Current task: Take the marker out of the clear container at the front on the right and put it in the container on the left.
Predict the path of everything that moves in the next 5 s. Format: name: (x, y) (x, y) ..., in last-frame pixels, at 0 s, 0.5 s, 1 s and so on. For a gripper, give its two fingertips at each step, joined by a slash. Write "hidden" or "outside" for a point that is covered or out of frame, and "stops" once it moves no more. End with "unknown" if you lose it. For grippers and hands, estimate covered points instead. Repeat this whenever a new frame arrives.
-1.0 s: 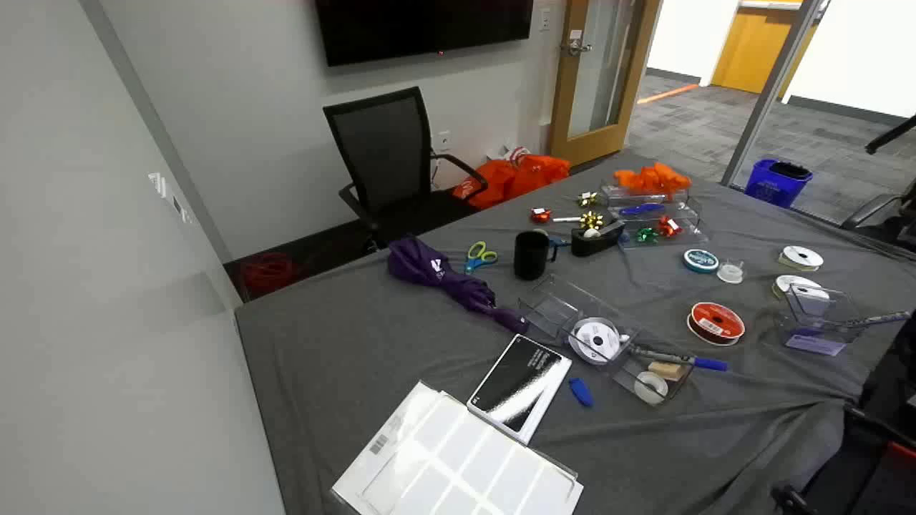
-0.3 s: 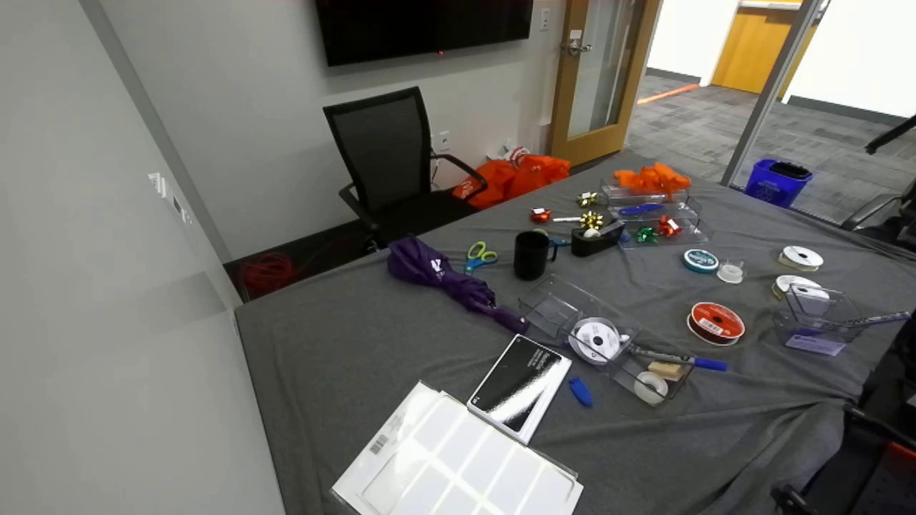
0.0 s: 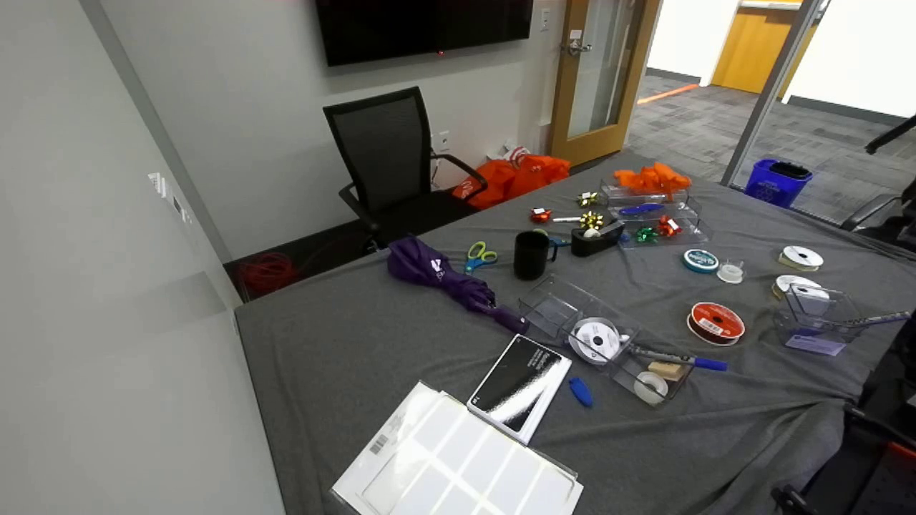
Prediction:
gray marker with blue cap: (860, 322) (860, 322) (860, 322) (860, 322) (860, 322) (860, 322) (858, 323) (857, 323) (880, 313) (871, 300) (817, 289)
gripper: (910, 212)/(909, 238) (910, 213)/(912, 240) (915, 251)/outside (902, 276)/outside (889, 295)/(903, 325) (882, 309)/(894, 332) (882, 319)/(885, 326) (890, 318)/(893, 324) outside outside (844, 262)/(845, 265)

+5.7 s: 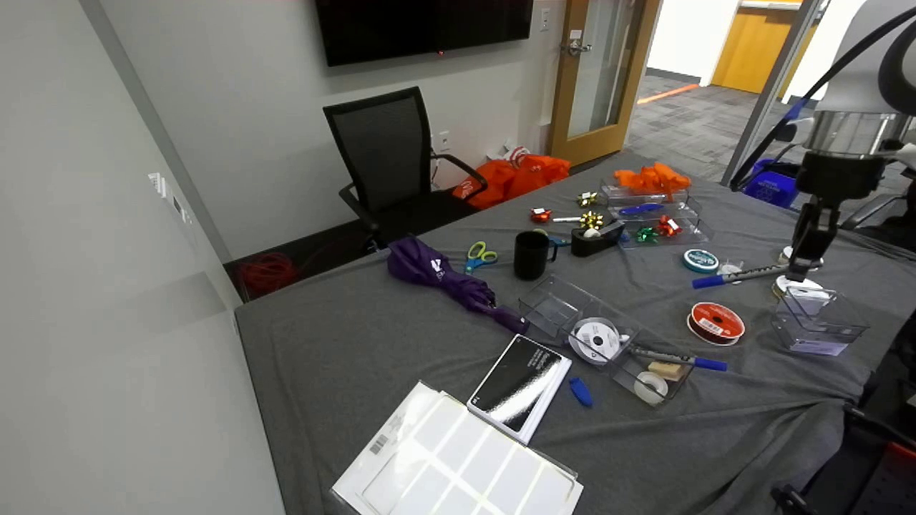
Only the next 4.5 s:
gray marker with blue cap: (746, 275) (741, 288) (727, 309) (710, 333) (693, 338) (675, 338) (664, 341) (660, 346) stops
gripper: (793, 272)/(793, 276) (789, 279)/(790, 283) (768, 321)/(766, 327) (746, 334)/(742, 339) (726, 339)/(722, 344) (701, 337)/(698, 342) (696, 344)/(692, 353) (710, 339)/(701, 367) (726, 330)/(717, 367) (744, 315)/(737, 354)

